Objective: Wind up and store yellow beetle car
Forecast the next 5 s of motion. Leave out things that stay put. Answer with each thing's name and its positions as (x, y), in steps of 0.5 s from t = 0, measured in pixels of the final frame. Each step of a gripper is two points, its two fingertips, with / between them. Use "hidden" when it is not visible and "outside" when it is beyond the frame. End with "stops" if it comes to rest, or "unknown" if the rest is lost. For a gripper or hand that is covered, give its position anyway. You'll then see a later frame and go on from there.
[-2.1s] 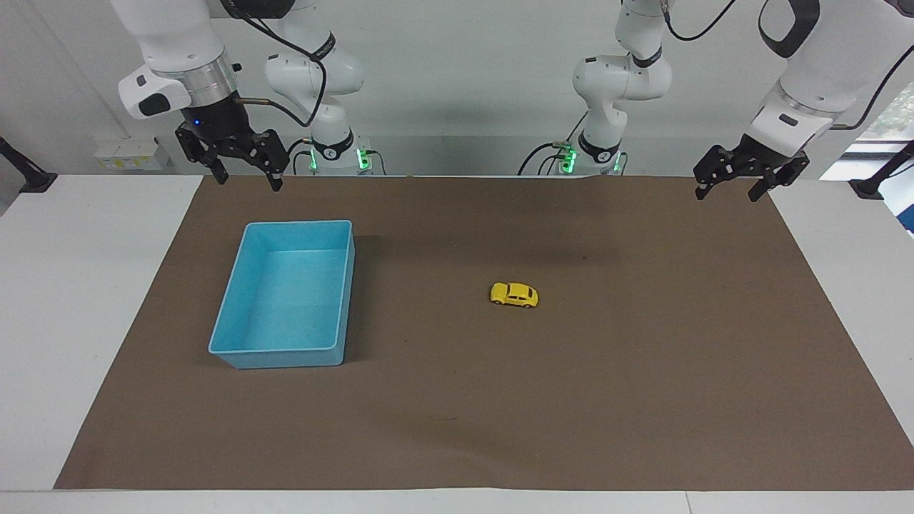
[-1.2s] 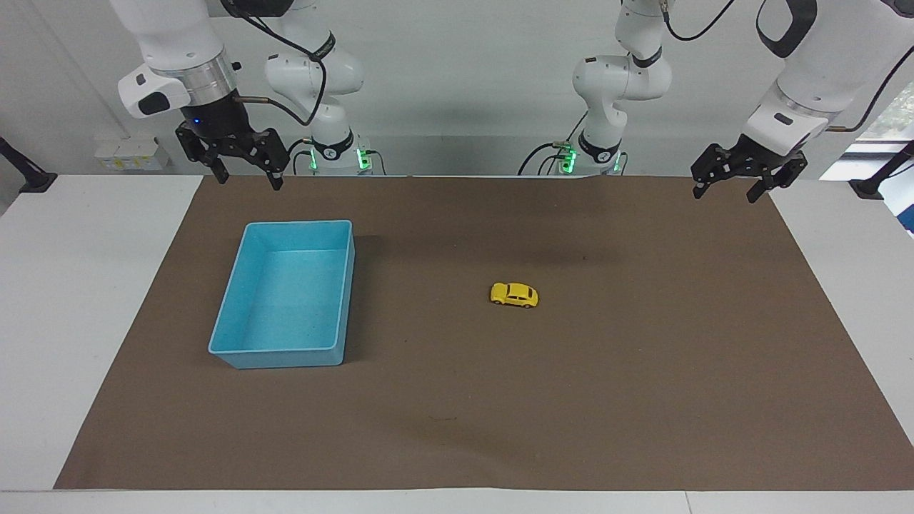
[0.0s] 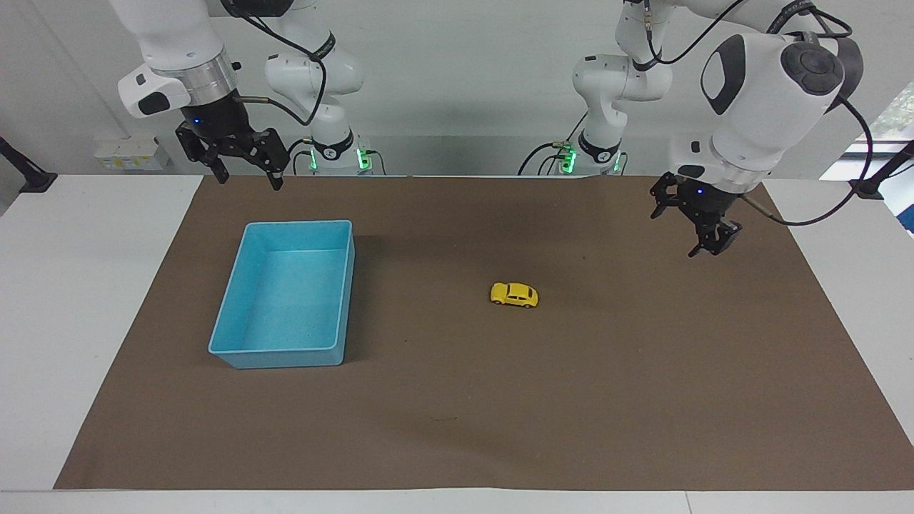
yellow toy beetle car: (514, 294) (514, 294) (514, 294) (514, 294) (514, 294) (514, 294) (514, 293) (514, 292) (514, 291) (537, 297) (554, 299)
robot's left gripper: (660, 214)/(696, 248) (619, 243)/(647, 278) (579, 265)/(597, 301) (547, 270)/(559, 306) (534, 272)/(543, 306) (509, 269)/(515, 301) (515, 276)/(520, 301) (518, 283)/(520, 298) (519, 283)/(522, 298) (543, 288)/(546, 303) (558, 290)/(561, 305)

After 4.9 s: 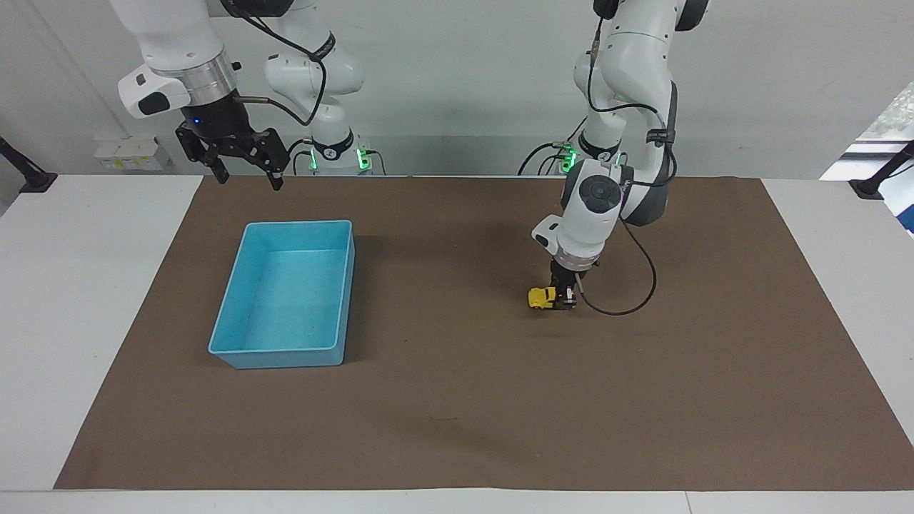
yellow toy beetle car: (551, 298) (569, 300) (586, 303) (587, 302) (560, 296) (473, 287) (457, 285) stops
robot's left gripper: (556, 289)/(559, 305) (578, 292)/(581, 308) (592, 293)/(596, 309) (592, 288)/(597, 309) (622, 259)/(639, 294) (663, 253)/(705, 278) (677, 246)/(728, 253) (703, 206)/(755, 209) (719, 196)/(770, 197) stops
robot's right gripper: (226, 180)/(277, 186) (226, 180)/(277, 186) (226, 180)/(277, 186) (226, 180)/(277, 186) (226, 180)/(277, 186) (220, 180)/(271, 186) (215, 180)/(266, 187) (250, 183)/(301, 183) (294, 201)/(345, 185) (340, 215)/(379, 187) (389, 254)/(410, 222)

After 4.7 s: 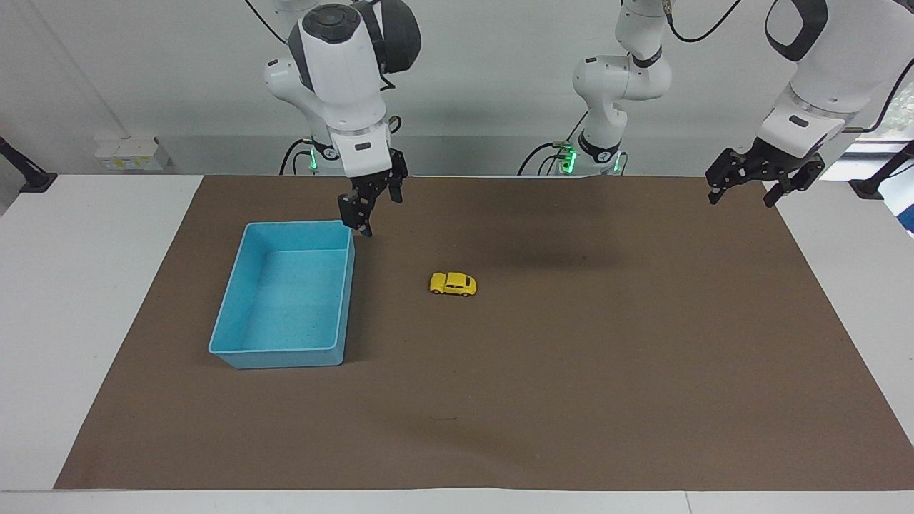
yellow toy beetle car: (453, 284) (453, 284) (453, 284) (453, 284) (453, 284) (453, 284) (453, 284) (454, 284) (458, 284) (441, 277) (372, 255)
robot's right gripper: (362, 228)/(393, 197) (403, 269)/(421, 238) (424, 283)/(437, 253) (437, 286)/(447, 255) (443, 295)/(450, 265) (447, 293)/(453, 264) (452, 292)/(456, 264) (452, 290)/(455, 269) (458, 286)/(460, 273) (447, 276)/(450, 263) (380, 260)/(385, 245)

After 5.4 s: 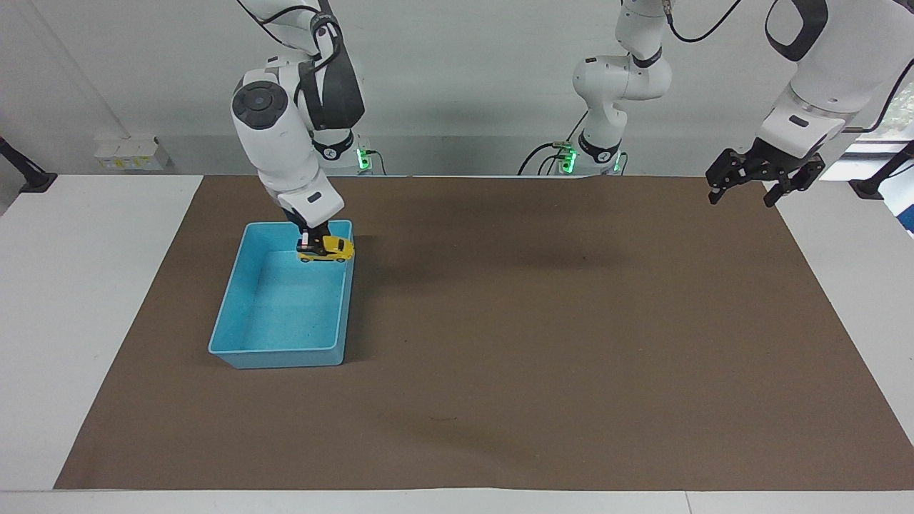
yellow toy beetle car: (326, 250) (309, 248) (295, 264) (296, 266) (297, 282) stops
robot's right gripper: (332, 252)/(336, 236) (301, 254)/(303, 239) (291, 267)/(293, 252) (294, 280)/(297, 266) (294, 286)/(296, 273) (289, 294)/(295, 264) (276, 284)/(290, 249) (259, 265)/(287, 231) (242, 249)/(281, 219) (234, 242)/(280, 215) (222, 228)/(274, 207)

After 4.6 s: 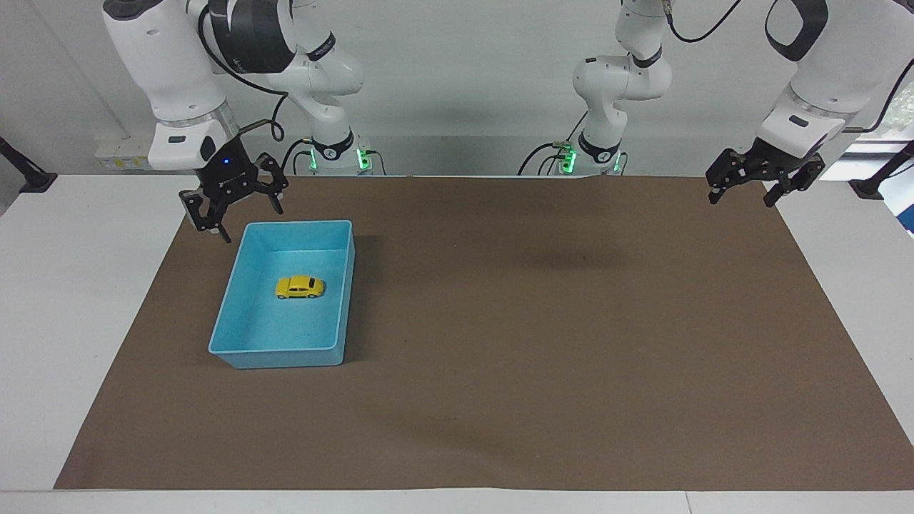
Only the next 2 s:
robot's right gripper: (231, 240)/(278, 214) (220, 220)/(274, 203) (226, 203)/(279, 199) (218, 190)/(271, 190) (218, 184)/(271, 184)

